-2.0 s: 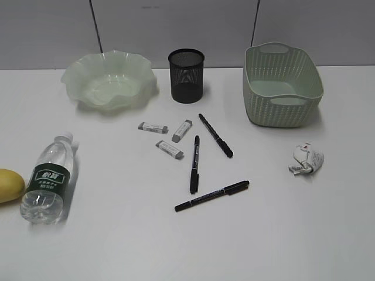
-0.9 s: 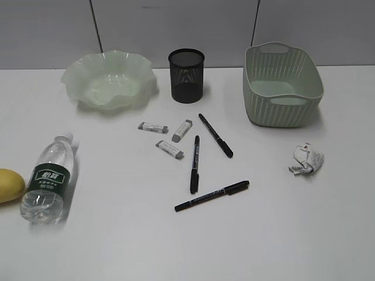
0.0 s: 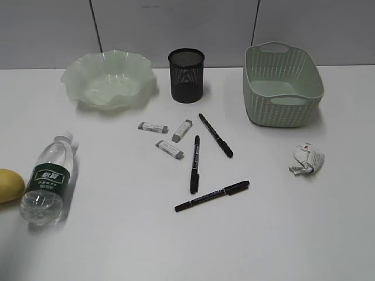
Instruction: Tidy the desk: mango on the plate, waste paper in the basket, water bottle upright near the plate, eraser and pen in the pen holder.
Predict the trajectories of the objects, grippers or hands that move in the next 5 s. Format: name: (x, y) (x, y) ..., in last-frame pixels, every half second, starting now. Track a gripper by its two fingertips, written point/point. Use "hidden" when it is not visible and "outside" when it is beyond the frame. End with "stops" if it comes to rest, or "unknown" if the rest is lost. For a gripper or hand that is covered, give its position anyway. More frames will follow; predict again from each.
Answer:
yellow mango: (9, 186) (9, 186) (9, 186) (9, 186) (9, 185) (9, 183) (11, 149) (27, 34) (72, 12) (91, 44) (105, 67)
robot's left gripper: outside outside outside outside outside (3, 173)/outside outside/(4, 173) (15, 4)/(42, 10) outside (92, 31)/(114, 32) (91, 43)/(116, 42)

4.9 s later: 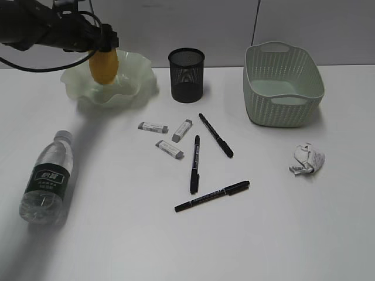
yellow mango: (104, 66) (114, 77) stops
robot's left gripper: (92, 42)/(116, 42) (91, 34)/(117, 35) outside outside/(3, 44) outside outside stops
robot's right gripper: outside outside outside outside outside outside outside (371, 132)/outside (328, 137)/(362, 137) (308, 147)/(337, 149) (306, 150)/(334, 151)

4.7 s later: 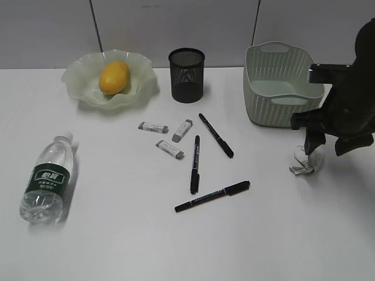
crumpled white paper: (308, 159) (307, 159) (306, 159) (308, 99) (306, 31) (288, 39) (275, 80) (270, 98) stops
robot's right gripper: (309, 150)/(337, 151) (302, 149)/(330, 151) (310, 157)/(319, 157) (326, 115)/(327, 115) (329, 2)/(330, 2) (298, 43)/(299, 43) (283, 49)/(305, 46) outside (370, 0)/outside outside outside

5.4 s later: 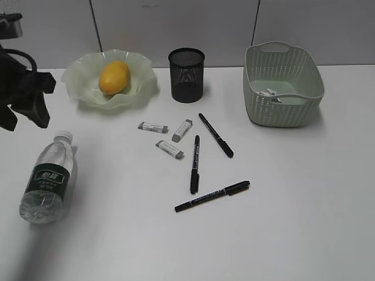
clear water bottle with green label: (49, 179) (49, 179) (49, 179) (49, 179) (49, 179) (47, 177) (35, 100) (40, 100) (44, 100) (50, 104) (55, 111)
robot's left gripper: (12, 123)/(41, 121) (27, 134)/(65, 131) (33, 141)/(69, 137) (30, 142)/(65, 138) (38, 162)/(72, 157) (39, 164)/(68, 161) (18, 85)/(48, 82) (15, 78)/(42, 77) (21, 76)/(47, 76) (32, 91)/(57, 93) (40, 100)/(64, 104)

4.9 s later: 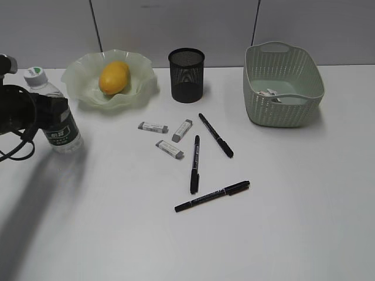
robot's left gripper: (39, 100)/(63, 104) (34, 93)/(64, 98) outside/(29, 92) outside outside outside stops

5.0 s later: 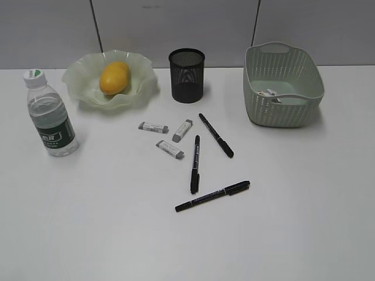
robot's right gripper: outside outside (296, 165)/(287, 137) (249, 187)/(238, 164) (244, 182)/(234, 162) (242, 190)/(234, 173) (222, 160)/(230, 149) (225, 166)/(244, 171) (207, 162)/(233, 176) (217, 166)/(237, 181) (224, 171)/(242, 186)

